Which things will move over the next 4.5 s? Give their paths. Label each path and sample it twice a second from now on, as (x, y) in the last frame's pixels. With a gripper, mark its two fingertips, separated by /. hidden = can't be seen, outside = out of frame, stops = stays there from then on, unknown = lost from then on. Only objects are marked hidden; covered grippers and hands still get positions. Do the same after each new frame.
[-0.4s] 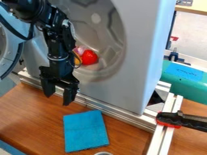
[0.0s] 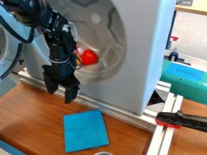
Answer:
yellow and pink plush toy: (76, 54) (76, 54) (76, 54) (76, 54) (75, 54) (66, 58) (51, 63) (39, 71) (35, 92) (31, 113)
black robot gripper: (51, 94)/(67, 103) (52, 78)/(68, 88) (53, 63)/(69, 72) (55, 52)/(70, 60) (59, 55)/(71, 61) (51, 60)/(62, 64) (36, 66)/(45, 69) (23, 75)/(30, 78) (18, 94)/(27, 97) (13, 114)/(24, 117)

